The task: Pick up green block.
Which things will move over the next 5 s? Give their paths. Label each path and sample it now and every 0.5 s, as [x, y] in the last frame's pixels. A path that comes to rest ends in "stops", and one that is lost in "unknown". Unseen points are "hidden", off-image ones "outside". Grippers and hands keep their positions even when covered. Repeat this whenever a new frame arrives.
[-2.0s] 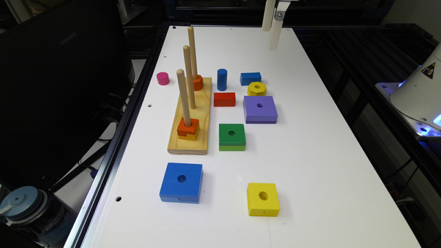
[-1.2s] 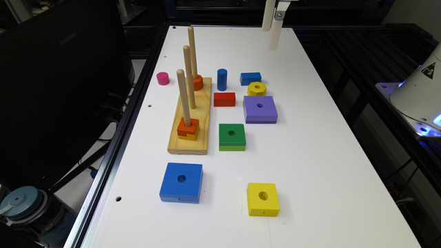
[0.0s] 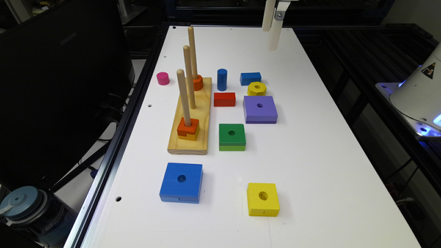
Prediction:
gripper: [270, 29] [270, 29] [270, 29] [269, 31] [268, 32] [261, 35] [258, 36] [250, 41] [250, 49] [251, 58] [250, 67]

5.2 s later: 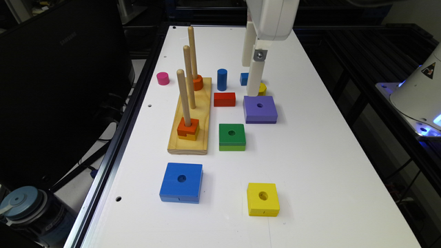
gripper: [250, 68] [250, 70] [245, 85] [242, 93] [241, 103] [239, 102] [236, 102] [232, 111] [233, 113] [232, 119] [232, 123]

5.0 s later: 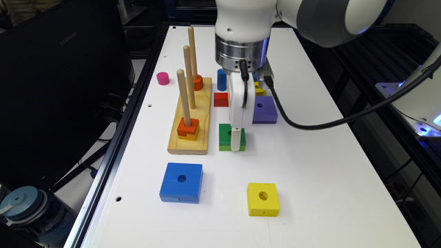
green square block: [232, 137] [232, 137] [232, 137] [232, 137] [232, 137] [232, 137] [232, 137] [232, 137] [232, 135] [232, 126] [232, 115]
gripper: [232, 123] [231, 125] [230, 126] [229, 130] [229, 130] [229, 130] [229, 130] [229, 130] [228, 129] [229, 118] [230, 105]

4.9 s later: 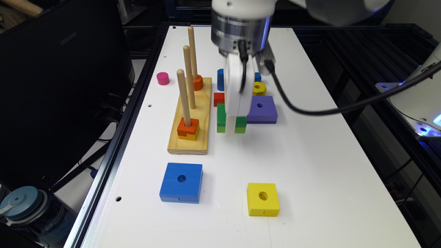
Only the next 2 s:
green square block: [232, 118] [234, 102] [236, 85] [241, 59] [243, 54]
gripper: [229, 110] [231, 96] [235, 75] [240, 53] [240, 51]

